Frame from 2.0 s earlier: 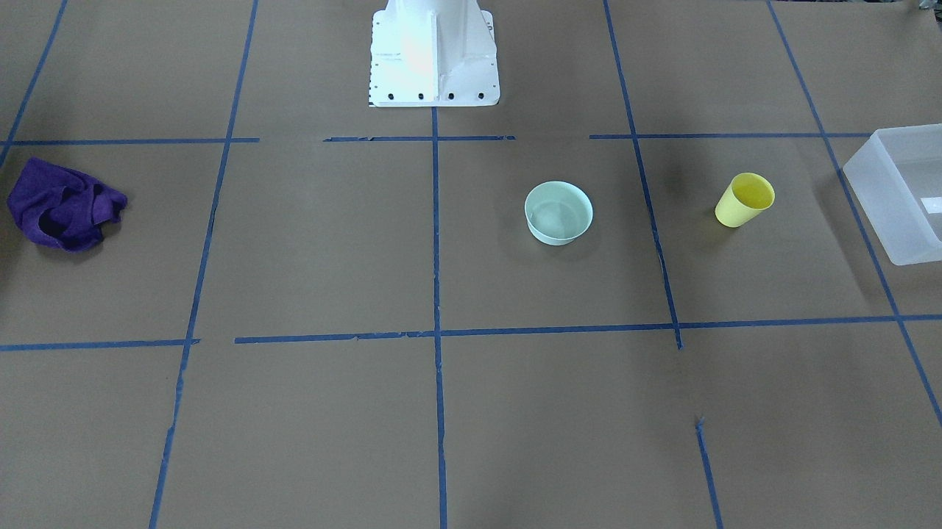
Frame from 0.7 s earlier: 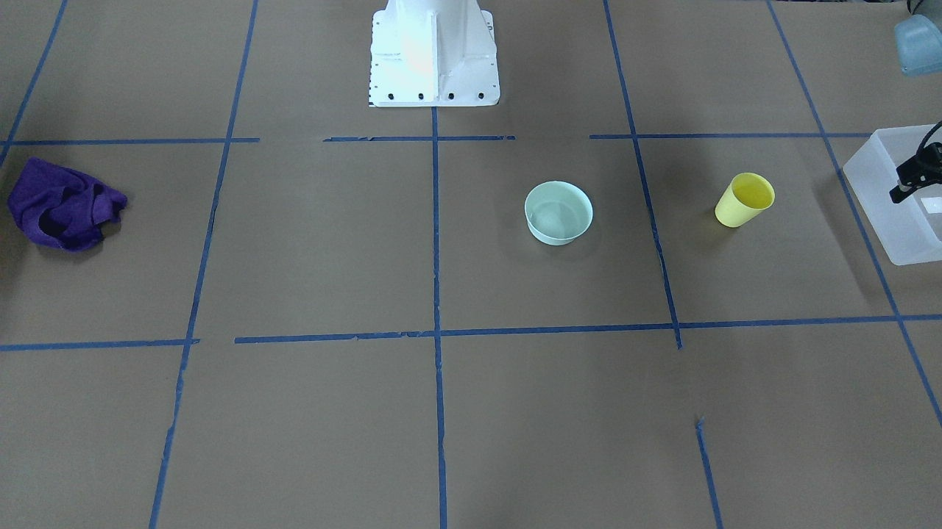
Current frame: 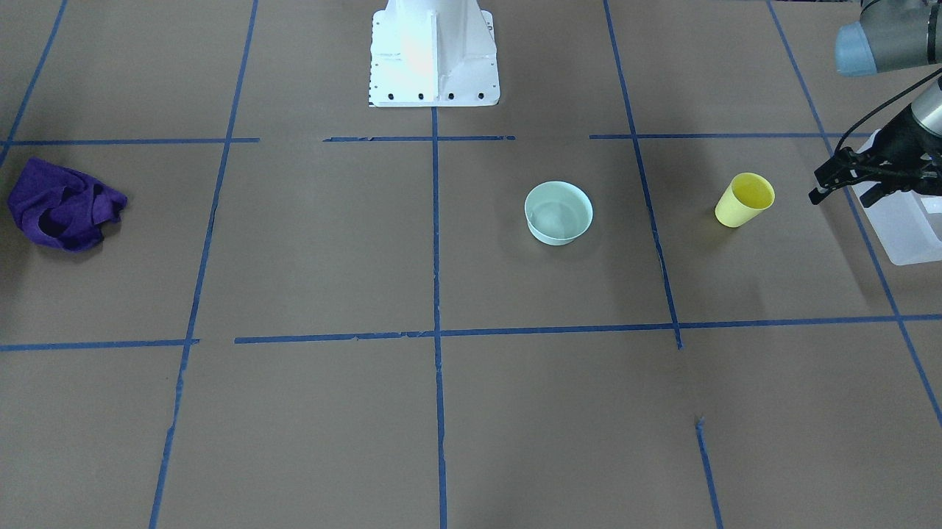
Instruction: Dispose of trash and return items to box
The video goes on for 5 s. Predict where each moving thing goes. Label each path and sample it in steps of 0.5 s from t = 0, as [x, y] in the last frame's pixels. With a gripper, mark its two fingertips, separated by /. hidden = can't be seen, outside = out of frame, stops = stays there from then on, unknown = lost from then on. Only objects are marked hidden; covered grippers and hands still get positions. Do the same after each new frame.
yellow cup: [743, 200] [743, 200] [743, 200] [743, 200] [743, 198] [742, 197] [754, 190] [776, 177] [832, 172] [899, 169] hidden
robot's left gripper: [845, 203]/[798, 200] [800, 192]/[755, 191] [790, 189]/[746, 189] [789, 190]/[745, 191] [780, 194]/[746, 195] [759, 198]/[755, 198] [764, 189]/[763, 190] [792, 175]/[790, 175] [835, 172]/[833, 173] [929, 167]/[927, 167] outside
robot's right gripper: outside outside outside outside outside outside [23, 206]/outside [58, 208]/outside [64, 211]/[8, 215] [60, 210]/[5, 213] [46, 213]/[26, 214]

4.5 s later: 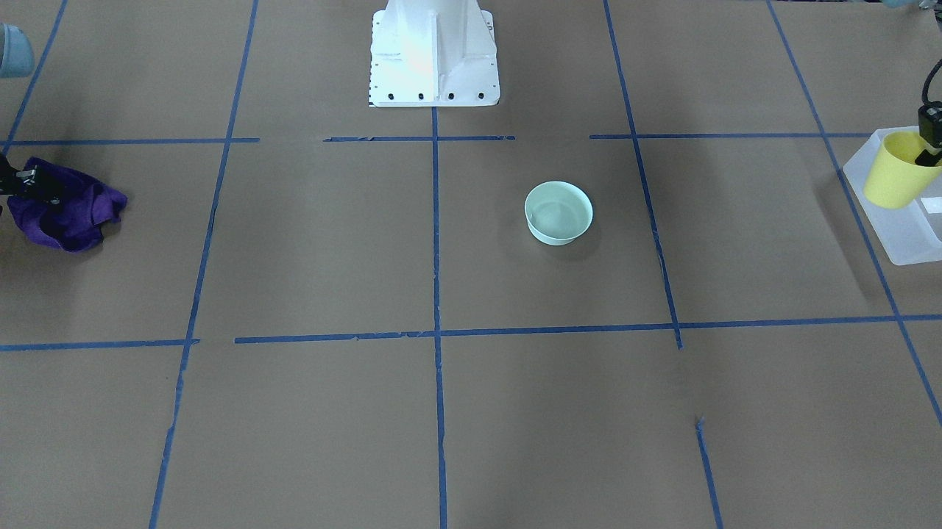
yellow cup: [899, 169] hidden hidden hidden hidden hidden hidden [914, 189] stops
purple cloth: [63, 204] [66, 202] [69, 201] [59, 198] [37, 194] [18, 191] hidden hidden hidden hidden hidden
robot's left gripper: [925, 168]/[923, 168] outside outside outside outside outside outside outside/[932, 180] outside/[932, 179] outside outside
robot's right gripper: [60, 210]/[4, 213] [47, 213]/[25, 214] [44, 207]/[41, 208] [17, 183]/[14, 183] outside outside outside outside outside outside outside

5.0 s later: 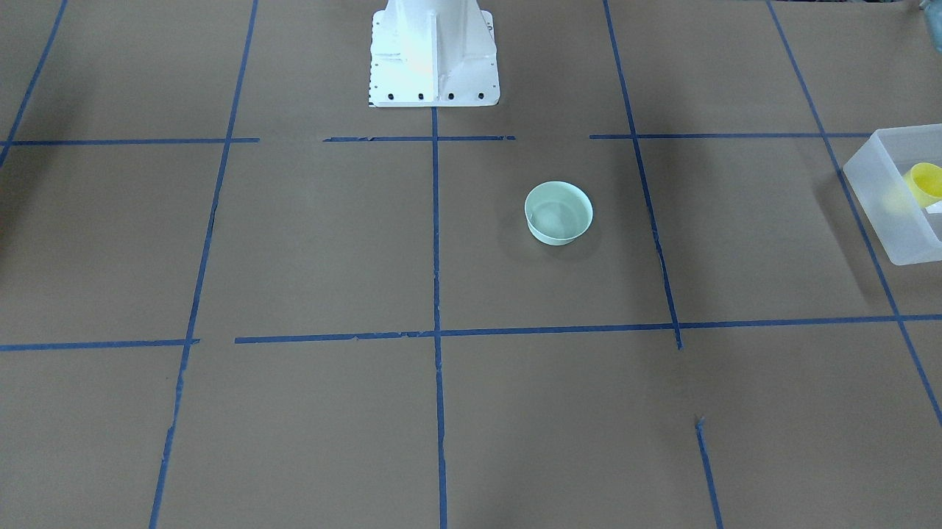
pale green bowl: [558, 213] [558, 213] [558, 213] [558, 213] [558, 213] [558, 213] [556, 214] [553, 214] [550, 213] [548, 201] [589, 202]
robot's left gripper: outside [939, 206]/[886, 202] [831, 209]/[783, 205] [737, 202]/[692, 199] [671, 200]/[628, 201] [628, 198]/[584, 203] [599, 206]/[558, 212] [587, 211]/[569, 214] [580, 209]/[571, 211] [571, 197]/[570, 197] [611, 193]/[610, 193]

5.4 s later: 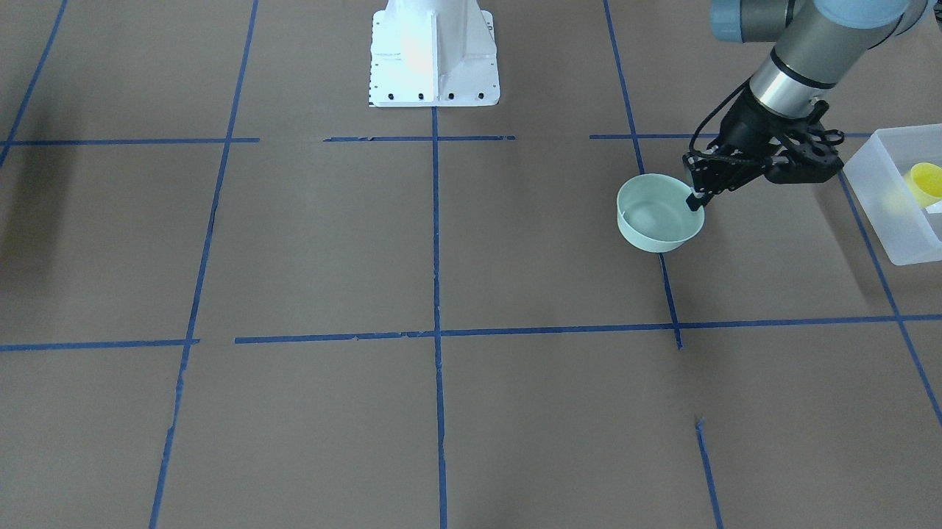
pale green bowl: [659, 213] [789, 218] [918, 223] hidden hidden hidden hidden hidden hidden hidden hidden
robot's left gripper: [693, 208]/[691, 208] [837, 230]/[836, 230] outside outside outside outside outside outside outside outside outside

